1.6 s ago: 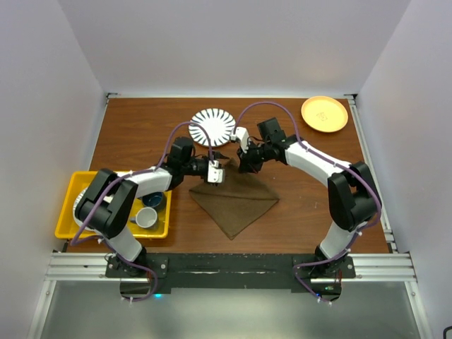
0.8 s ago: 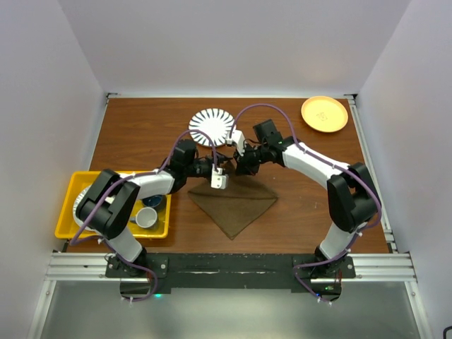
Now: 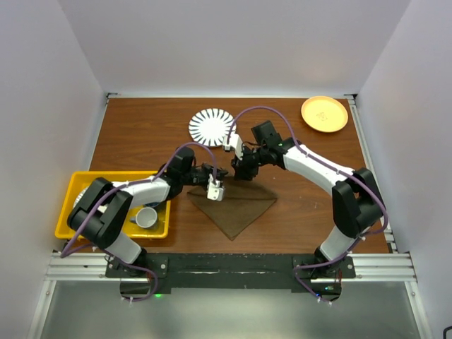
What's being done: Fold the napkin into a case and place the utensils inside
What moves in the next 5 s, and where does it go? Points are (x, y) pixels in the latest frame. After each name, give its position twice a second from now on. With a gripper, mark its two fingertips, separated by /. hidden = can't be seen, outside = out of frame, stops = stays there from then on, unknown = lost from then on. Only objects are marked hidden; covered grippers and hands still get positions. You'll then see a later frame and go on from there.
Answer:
brown cloth napkin: (232, 201) (232, 202) (231, 202) (229, 199) (235, 161) (234, 151) (227, 176) (226, 185) (228, 189) (235, 186) (239, 184)
robot's left gripper: (227, 174)/(227, 174) (225, 174)/(225, 174) (225, 172)/(225, 172) (221, 170)/(221, 170) (216, 142)/(216, 142) (215, 149)/(215, 149) (210, 203)/(210, 203) (206, 213)/(200, 221) (204, 181)/(204, 186) (205, 182)/(206, 182) (200, 158)/(207, 160)
robot's right gripper: (234, 179)/(236, 171) (252, 193)/(258, 174) (266, 199)/(270, 188) (267, 193)/(267, 193) (269, 144)/(269, 144) (270, 145)/(270, 145) (261, 189)/(261, 189) (265, 214)/(260, 195) (252, 192)/(253, 178) (258, 197)/(260, 188) (255, 182)/(258, 172)

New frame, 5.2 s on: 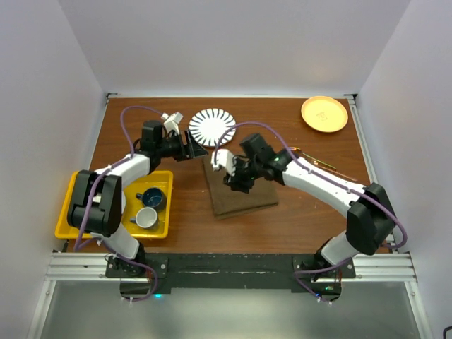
robot's left gripper: (198, 155)/(207, 153) (194, 163)/(204, 156) (197, 165)/(207, 157) (198, 168)/(207, 160) (198, 168)/(208, 159) (198, 167)/(208, 158) (203, 169)/(213, 160) (205, 170)/(215, 162) (204, 170)/(215, 161) (204, 170)/(215, 161) (199, 168)/(212, 161)
robot's right gripper: (233, 188)/(234, 177) (222, 213)/(222, 203) (221, 218)/(220, 209) (220, 214)/(219, 209) (220, 212)/(220, 212) (220, 211)/(220, 211) (220, 211)/(220, 211) (221, 211)/(221, 211) (222, 211)/(222, 211) (223, 215)/(223, 215) (221, 217)/(220, 208)

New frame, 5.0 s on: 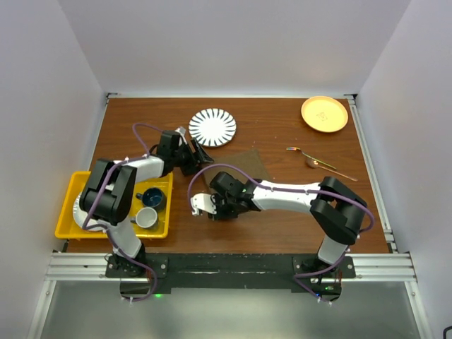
brown cloth napkin: (237, 184) (237, 184) (238, 184) (238, 184) (239, 184) (239, 184) (239, 184) (239, 180) (236, 193) stops
robot's left gripper: (201, 169)/(212, 161) (198, 160)/(203, 158) (212, 171)/(212, 171) (214, 167)/(215, 167) (223, 193)/(223, 193) (219, 205)/(219, 205) (224, 187)/(224, 187) (215, 176)/(215, 176) (227, 214)/(227, 214) (221, 191)/(221, 192) (214, 201)/(214, 202)
robot's right gripper: (222, 216)/(222, 212) (233, 194)/(235, 181) (245, 188)/(251, 182) (248, 193)/(254, 191) (246, 199)/(251, 198) (248, 203)/(253, 204) (252, 205)/(257, 205) (257, 199)/(262, 198) (253, 179)/(260, 176) (252, 175)/(258, 172) (255, 189)/(261, 186)

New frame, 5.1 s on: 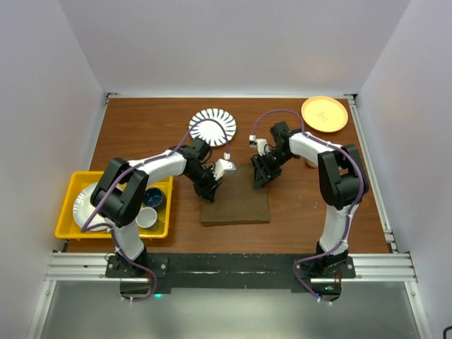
robot's left gripper: (212, 198)/(213, 201) (200, 149)/(207, 157) (201, 153)/(208, 160) (198, 153)/(205, 159) (196, 152)/(204, 157) (201, 156)/(207, 162) (250, 171)/(250, 175) (260, 180)/(259, 182) (263, 186)/(262, 188) (263, 184)/(261, 188) (246, 187)/(245, 191)
robot's right gripper: (255, 187)/(261, 185) (257, 166)/(268, 161) (256, 164)/(266, 162) (259, 164)/(261, 164) (260, 165)/(260, 165) (259, 166)/(259, 166) (260, 166)/(260, 166) (259, 167)/(259, 167) (259, 168)/(259, 168) (259, 172)/(259, 172) (259, 173)/(259, 173)

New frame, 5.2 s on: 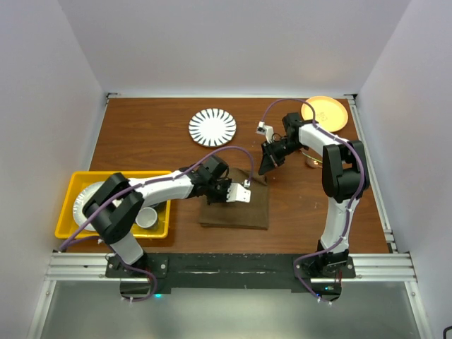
brown cloth napkin: (235, 199) (236, 201) (237, 203) (237, 204) (240, 205) (242, 206) (242, 205) (242, 204) (242, 202) (241, 199) (242, 198)
robot's left gripper: (225, 199)/(225, 201) (225, 198)/(225, 199) (225, 197)/(225, 198) (223, 202)/(223, 203) (226, 204)/(226, 204) (228, 202)/(228, 202) (216, 180)/(218, 186) (229, 173)/(227, 182) (235, 178)/(232, 184) (237, 175)/(237, 175) (232, 184)/(232, 184)
robot's right gripper: (259, 173)/(259, 173) (261, 186)/(261, 186) (262, 197)/(262, 197) (262, 195)/(262, 195) (262, 197)/(262, 197) (268, 206)/(268, 206) (269, 202)/(269, 202) (269, 201)/(269, 201) (270, 199)/(270, 199) (269, 193)/(269, 193) (269, 189)/(269, 189)

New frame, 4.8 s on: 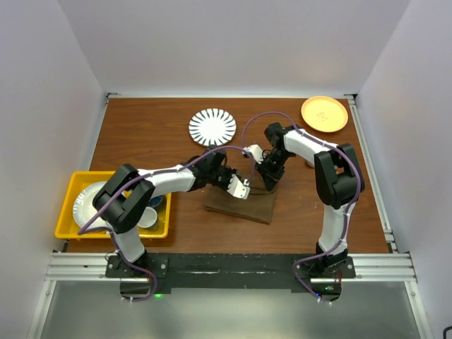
robot's left gripper: (235, 178)/(235, 178) (231, 188)/(231, 188) (230, 187)/(230, 187) (229, 192)/(229, 192) (230, 192)/(230, 192) (230, 192)/(230, 192) (230, 192)/(230, 192) (230, 192)/(230, 192) (230, 192)/(230, 192) (233, 184)/(232, 193) (243, 187)/(242, 195)
robot's right gripper: (269, 189)/(269, 189) (269, 190)/(269, 190) (269, 184)/(269, 184) (270, 193)/(271, 190) (266, 179)/(267, 177) (270, 191)/(273, 189) (276, 184)/(282, 182) (273, 189)/(273, 189) (269, 203)/(269, 203) (269, 193)/(269, 193) (267, 180)/(267, 180)

